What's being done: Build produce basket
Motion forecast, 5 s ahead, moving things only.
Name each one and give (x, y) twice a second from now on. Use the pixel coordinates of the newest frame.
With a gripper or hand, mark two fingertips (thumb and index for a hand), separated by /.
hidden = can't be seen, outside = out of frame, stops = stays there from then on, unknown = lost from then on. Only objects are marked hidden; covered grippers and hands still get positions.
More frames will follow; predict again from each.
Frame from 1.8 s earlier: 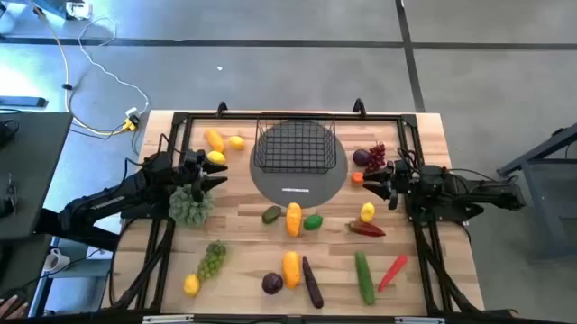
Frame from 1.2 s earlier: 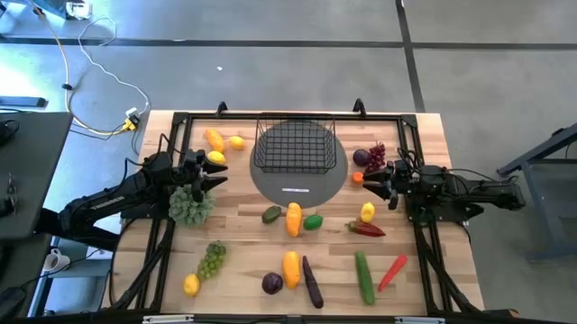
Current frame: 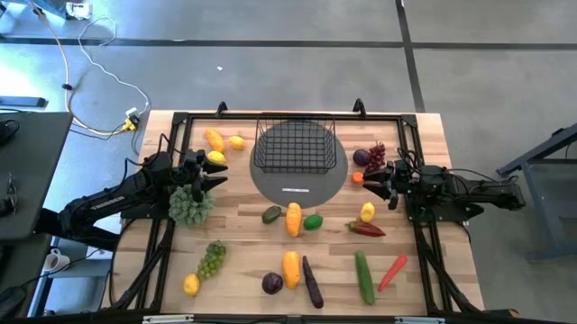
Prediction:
robot's right gripper: (362, 185)/(362, 178) (362, 185)/(362, 178) (362, 185)/(362, 178) (362, 184)/(362, 178) (363, 183)/(363, 176) (363, 171)/(367, 163) (359, 158)/(368, 151) (356, 155)/(373, 147) (355, 154)/(372, 146) (354, 160)/(370, 148) (357, 163)/(366, 146)

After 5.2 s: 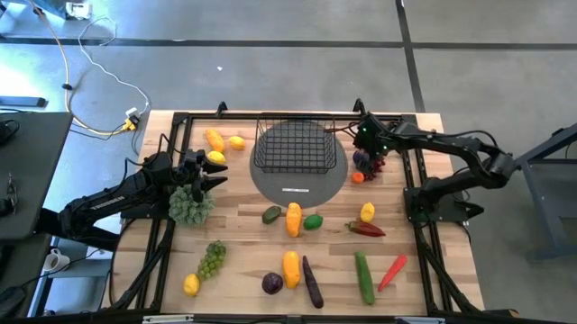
dark purple round fruit: (362, 157) (362, 157) (362, 156) (364, 140) (350, 131) (336, 122) (327, 125) (318, 131) (312, 143) stops
robot's right gripper: (357, 165)/(365, 147) (357, 166)/(366, 151) (358, 163)/(365, 153) (359, 147)/(368, 140) (347, 137)/(357, 131) (331, 127)/(342, 120) (317, 133)/(328, 127) (312, 134)/(326, 129) (311, 130)/(327, 124) (313, 123)/(329, 116) (320, 126)/(336, 117)

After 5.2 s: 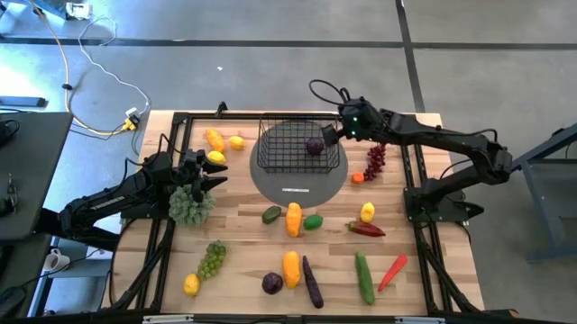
robot's left gripper: (228, 169)/(228, 179) (227, 164)/(228, 170) (225, 156)/(225, 157) (212, 135)/(211, 135) (207, 116)/(212, 115) (203, 117)/(213, 113) (210, 129)/(221, 126) (209, 127)/(220, 124) (202, 130)/(213, 127) (204, 132)/(215, 130) (210, 132)/(221, 130)

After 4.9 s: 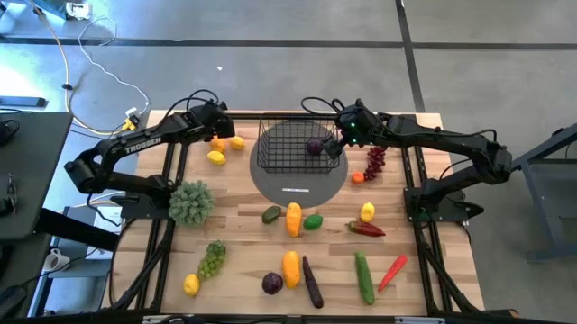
orange mango: (215, 140) (215, 140) (215, 140) (215, 140) (216, 140) (217, 140) (220, 132) (229, 124) (246, 125) (264, 126) (272, 128)
human hand: outside (197, 313)/(213, 318) (197, 310)/(214, 316) (198, 303)/(217, 312) (199, 299)/(217, 310) (199, 296)/(217, 310) (200, 304)/(216, 315) (200, 312)/(215, 319) outside outside outside
robot's left gripper: (209, 132)/(220, 130) (207, 130)/(218, 127) (204, 137)/(219, 130) (206, 142)/(220, 134) (207, 144)/(221, 135) (210, 144)/(220, 137) (211, 135)/(220, 130) (227, 118)/(236, 116) (253, 117)/(261, 119) (264, 125)/(272, 127) (267, 130)/(276, 133)

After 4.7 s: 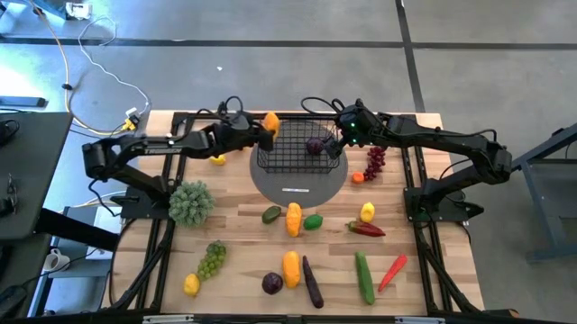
orange mango: (270, 126) (272, 130) (279, 136) (285, 143) stops
robot's left gripper: (266, 128)/(274, 131) (266, 132)/(276, 135) (263, 129)/(278, 134) (262, 125)/(277, 131) (262, 116)/(277, 126) (255, 139)/(268, 151) (249, 158)/(261, 173) (252, 162)/(262, 177) (252, 168)/(263, 182) (251, 180)/(263, 192) (235, 183)/(250, 195)
robot's right gripper: (323, 140)/(337, 128) (323, 140)/(337, 128) (323, 140)/(337, 128) (323, 140)/(337, 128) (323, 140)/(337, 128) (322, 139)/(337, 129) (317, 148)/(331, 142) (312, 173)/(323, 164) (313, 199)/(319, 181) (316, 211)/(317, 190) (316, 230)/(313, 209)

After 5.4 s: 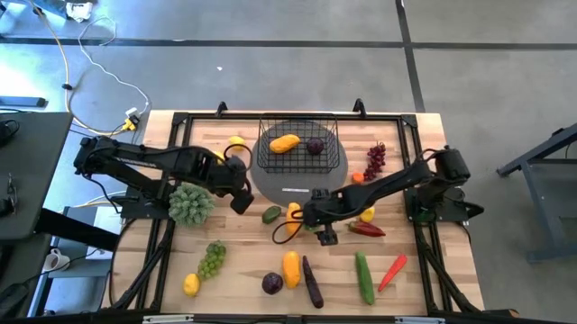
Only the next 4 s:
green lime: (313, 222) (313, 222) (313, 222) (312, 216) (311, 206) (305, 170) (303, 139) (298, 139) (296, 147)
robot's right gripper: (314, 232)/(311, 212) (313, 228)/(311, 212) (314, 228)/(312, 215) (315, 225)/(315, 216) (311, 212)/(314, 204) (304, 174)/(309, 166) (301, 137)/(305, 131) (295, 147)/(299, 141) (293, 153)/(297, 148)

